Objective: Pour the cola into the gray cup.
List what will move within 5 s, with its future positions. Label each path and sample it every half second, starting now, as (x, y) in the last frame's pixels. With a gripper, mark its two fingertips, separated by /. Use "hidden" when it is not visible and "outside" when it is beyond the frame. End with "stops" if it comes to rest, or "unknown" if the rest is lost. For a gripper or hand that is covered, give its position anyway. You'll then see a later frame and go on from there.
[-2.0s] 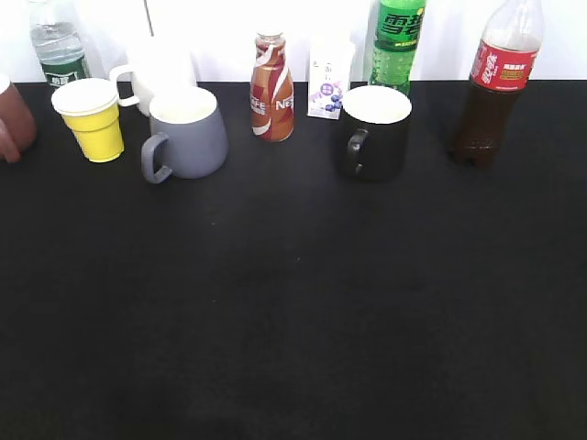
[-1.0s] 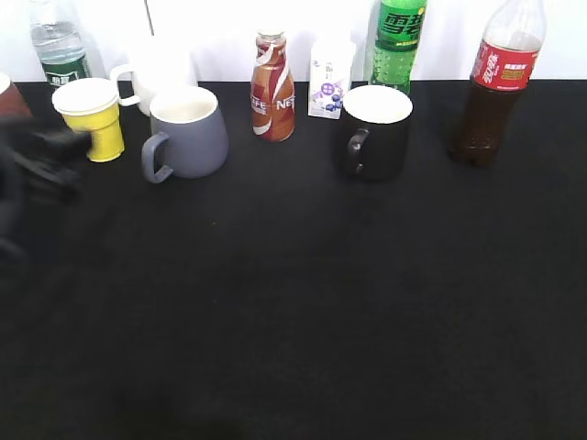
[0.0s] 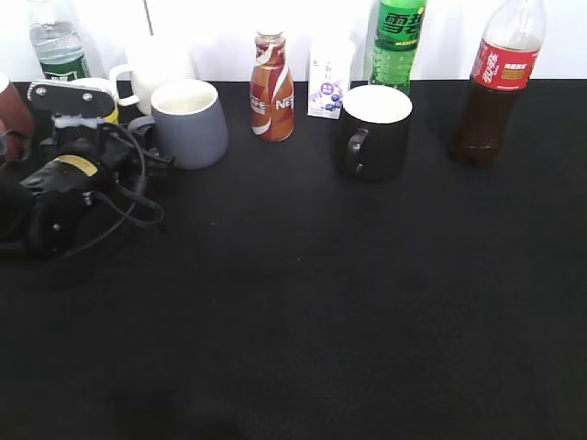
gray cup: (184, 125) (200, 132) (197, 137) (180, 140) (175, 140) (174, 136) (189, 148) (171, 179) (171, 184) (176, 191) (176, 190)
cola bottle with red label: (498, 78) (498, 78) (498, 78) (498, 78) (497, 77) (494, 42) (372, 24) (305, 54) (297, 66) (295, 62) (296, 58)
robot's left gripper: (132, 136)/(151, 137) (157, 135)/(161, 136) (129, 110)/(133, 111) (126, 115)/(129, 116) (125, 113)/(129, 114) (125, 112)/(128, 113) (143, 115)/(146, 116) (119, 128)/(123, 130) (120, 130)/(124, 132) (127, 133)/(130, 135) (127, 134)/(130, 136)
robot's right gripper: outside outside outside (506, 108)/(560, 107) (458, 99)/(501, 98) (452, 93)/(481, 89) (335, 49)/(366, 24) (327, 70)/(338, 28) (340, 52)/(343, 11) (342, 42)/(344, 1) (343, 40)/outside

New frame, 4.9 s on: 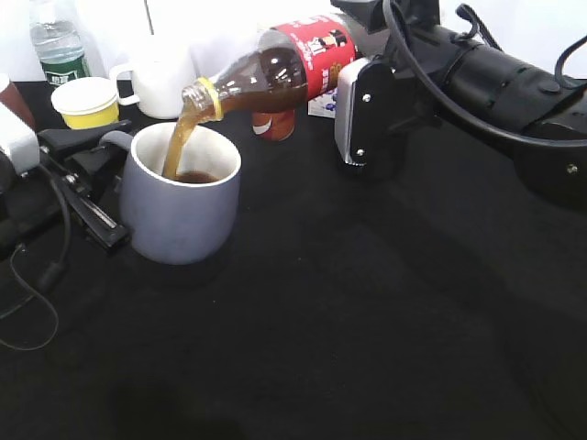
gray cup: (177, 192) (172, 187) (163, 171) (179, 144) (196, 131) stops
cola bottle with red label: (295, 61) (297, 48) (362, 22) (473, 5) (514, 14) (505, 33) (496, 52) (458, 72) (463, 73) stops
robot's left gripper: (127, 133)/(130, 136) (119, 130)/(123, 133) (110, 127)/(114, 129) (138, 119)/(141, 120) (150, 117)/(154, 118) (123, 141)/(145, 145) (70, 103)/(95, 107) (73, 108)/(98, 112) (74, 108)/(99, 112) (60, 136)/(85, 140) (10, 110)/(36, 115)
robot's right gripper: (342, 40)/outside (341, 49)/(347, 7) (331, 22)/(364, 2) outside outside outside (455, 74)/(481, 69) (419, 94)/(448, 85) (436, 104)/(471, 95) (486, 123)/(528, 115) (537, 207)/outside

